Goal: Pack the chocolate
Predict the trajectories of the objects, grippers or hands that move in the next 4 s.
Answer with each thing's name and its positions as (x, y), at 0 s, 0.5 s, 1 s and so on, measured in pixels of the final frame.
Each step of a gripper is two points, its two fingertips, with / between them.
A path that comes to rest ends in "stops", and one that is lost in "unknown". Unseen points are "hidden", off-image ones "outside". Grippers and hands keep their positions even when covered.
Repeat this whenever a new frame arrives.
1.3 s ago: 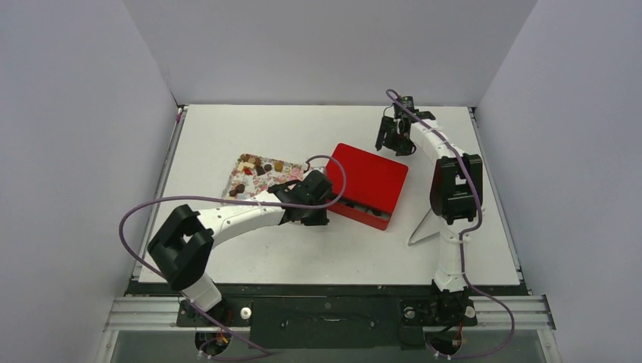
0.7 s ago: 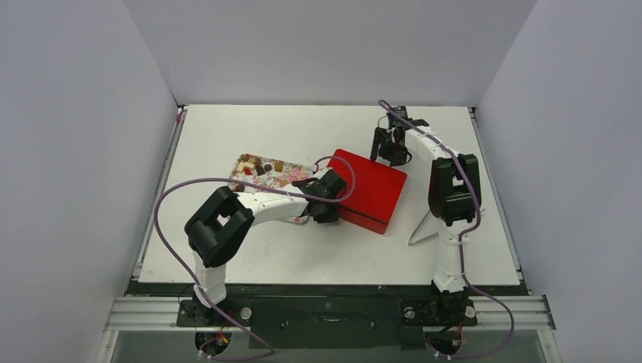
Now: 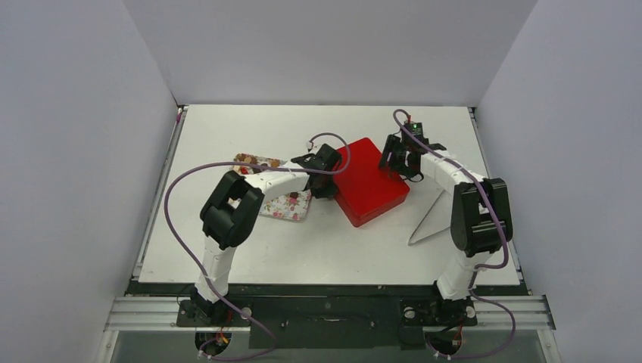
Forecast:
left gripper: (332, 194)/(336, 172) (330, 187)/(334, 167) (323, 182)/(326, 161) (333, 184)/(328, 163) (336, 185)/(331, 167) (339, 185)/(335, 167) (346, 182)/(345, 162) (346, 165)/(344, 132) (307, 159)/(298, 121)
right gripper: (382, 166)/(400, 176) (377, 174)/(396, 182) (374, 175)/(393, 183) (373, 176)/(392, 183) (373, 176)/(392, 183) (375, 175)/(394, 182) (385, 166)/(405, 175) (387, 155)/(408, 165) (395, 158)/(417, 170)

